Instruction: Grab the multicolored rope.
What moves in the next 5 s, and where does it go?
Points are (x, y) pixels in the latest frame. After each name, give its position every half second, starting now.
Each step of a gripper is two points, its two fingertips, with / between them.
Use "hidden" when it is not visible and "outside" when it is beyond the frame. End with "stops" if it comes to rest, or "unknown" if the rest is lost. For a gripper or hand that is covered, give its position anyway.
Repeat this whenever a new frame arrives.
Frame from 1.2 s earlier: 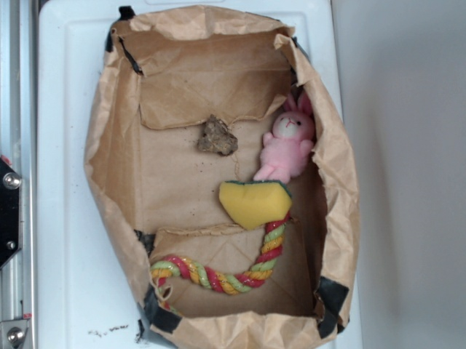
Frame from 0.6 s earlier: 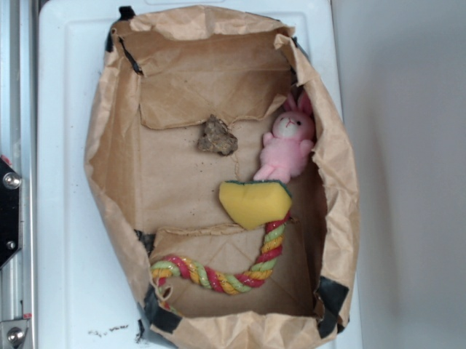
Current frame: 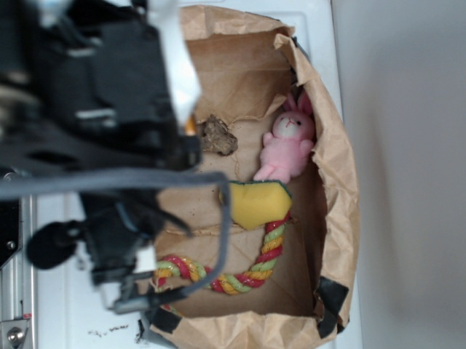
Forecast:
multicolored rope: (227, 278) (227, 278) (227, 278) (227, 278) (230, 278) (232, 278) (238, 277) (245, 274) (248, 270) (247, 267) (248, 267)
yellow sponge: (255, 204) (255, 204) (255, 204) hidden hidden hidden (250, 204) (244, 201) (237, 198) hidden hidden
black robot gripper: (98, 161)/(178, 154) (183, 172)/(264, 160) (216, 177)/(297, 167) (217, 222)/(297, 211) (219, 270)/(297, 257) (219, 273)/(297, 259) (215, 271)/(289, 254) (213, 268)/(282, 244) (213, 264)/(279, 236) stops

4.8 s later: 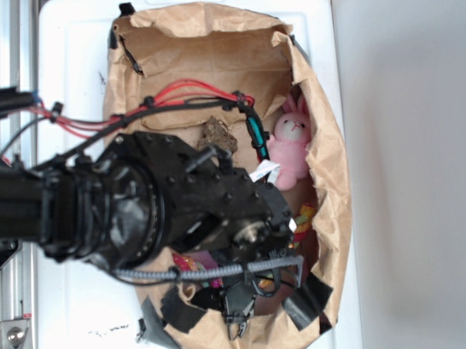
multicolored rope: (247, 267) (250, 267) (253, 266) (253, 265) (247, 260) (244, 257) (242, 256) (229, 248) (222, 244) (221, 232) (217, 225)
black robot gripper: (210, 260)/(280, 231) (219, 264)/(278, 238) (228, 268)/(276, 246) (236, 269)/(274, 251) (245, 264)/(268, 249) (248, 261)/(265, 248) (243, 259)/(259, 246) (223, 249)/(238, 233) (214, 241)/(232, 229) (222, 226)/(243, 215) (221, 213)/(245, 207)

